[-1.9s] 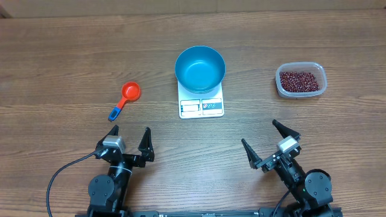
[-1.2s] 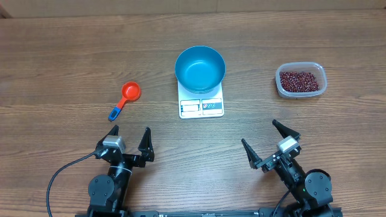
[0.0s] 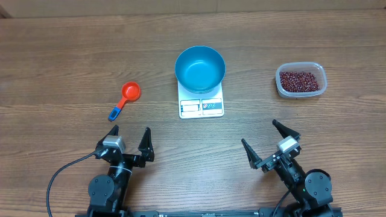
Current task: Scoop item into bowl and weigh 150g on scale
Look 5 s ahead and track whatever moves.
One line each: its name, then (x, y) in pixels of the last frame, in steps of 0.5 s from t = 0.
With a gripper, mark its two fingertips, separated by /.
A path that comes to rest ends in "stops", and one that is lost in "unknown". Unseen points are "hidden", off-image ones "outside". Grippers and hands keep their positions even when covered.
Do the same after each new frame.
robot's left gripper: (119, 126)/(148, 129) (119, 126)/(148, 129) (118, 126)/(148, 129) (117, 130)/(148, 132) (96, 116)/(132, 113) (98, 97)/(132, 98) (102, 102)/(133, 105) (108, 96)/(135, 101) (115, 94)/(140, 101) (120, 97)/(135, 100) (124, 99)/(132, 101)

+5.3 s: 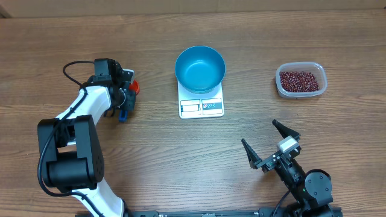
red scoop with blue handle: (128, 98) (128, 98) (134, 94) (166, 90) (197, 86) (205, 91) (209, 95) stops
robot's left gripper: (126, 100)/(131, 101) (127, 100)/(130, 100) (136, 97)/(139, 96) (181, 83)/(184, 82) (201, 92)/(203, 90) (209, 97)/(211, 94) (212, 99)/(213, 96) stops
robot's right gripper: (244, 139)/(272, 121) (244, 139)/(272, 121) (244, 139)/(272, 121) (244, 139)/(272, 121) (244, 139)/(271, 122) (250, 133)/(264, 128) (249, 135)/(260, 128) (239, 127)/(258, 121) (214, 114)/(234, 106) (215, 106)/(230, 99) (213, 105)/(222, 101)

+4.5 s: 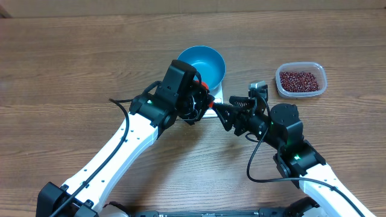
red scoop with blue handle: (209, 97) (208, 97) (208, 97) (208, 97) (208, 99) (207, 105) (235, 98) (265, 96) (274, 97) (280, 98) (280, 95)
robot's left gripper: (210, 102)/(212, 98) (210, 102)/(212, 99) (210, 102)/(212, 99) (210, 102)/(212, 99) (208, 105)/(213, 96) (205, 107)/(228, 90) (189, 91)/(219, 93) (165, 98)/(198, 104) (167, 98)/(199, 106) (172, 101)/(202, 108) (159, 107)/(191, 123)
robot's right gripper: (215, 105)/(230, 99) (213, 105)/(222, 101) (212, 105)/(218, 102) (212, 106)/(215, 104) (213, 105)/(213, 105) (216, 109)/(216, 109) (238, 104)/(238, 104) (270, 107)/(270, 107) (280, 104)/(280, 104) (282, 106)/(282, 106) (281, 102)/(281, 102)

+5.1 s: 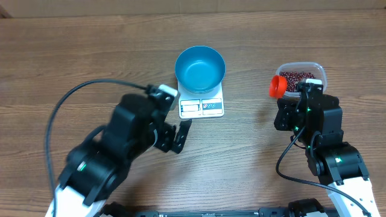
robot's left gripper: (157, 107)/(189, 123) (150, 108)/(184, 126) (180, 109)/(181, 110) (192, 105)/(192, 105) (200, 107)/(200, 107) (203, 102)/(203, 102) (205, 103)/(205, 103) stops

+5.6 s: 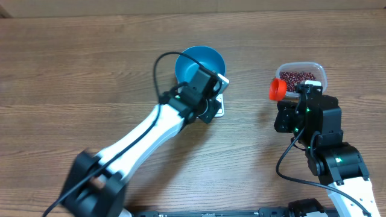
red scoop with blue handle: (280, 97) (280, 98) (280, 98) (280, 98) (280, 98) (283, 90) (285, 80) hidden hidden hidden hidden
robot's left gripper: (209, 102)/(209, 102) (186, 115)/(186, 115) (180, 111)/(180, 112) (164, 96)/(183, 107) (160, 97)/(188, 114) stops
robot's right gripper: (281, 104)/(281, 104) (281, 105)/(281, 105) (281, 105)/(281, 105) (281, 105)/(281, 105) (281, 104)/(281, 104) (283, 101)/(283, 101) (287, 84)/(287, 84) (307, 77)/(307, 77) (310, 80)/(310, 80) (309, 84)/(309, 84) (300, 86)/(300, 86)

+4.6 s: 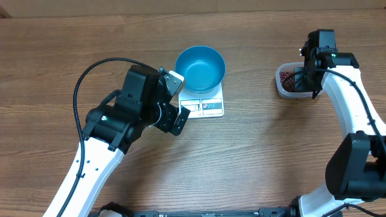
robot's right gripper: (309, 84)/(309, 84) (299, 86)/(299, 86) (297, 86)/(297, 86) (304, 86)/(304, 86) (298, 85)/(298, 85) (300, 85)/(301, 85) (300, 84)/(300, 84) (301, 85)/(301, 85) (302, 86)/(302, 86) (301, 87)/(301, 87) (298, 91)/(298, 91)

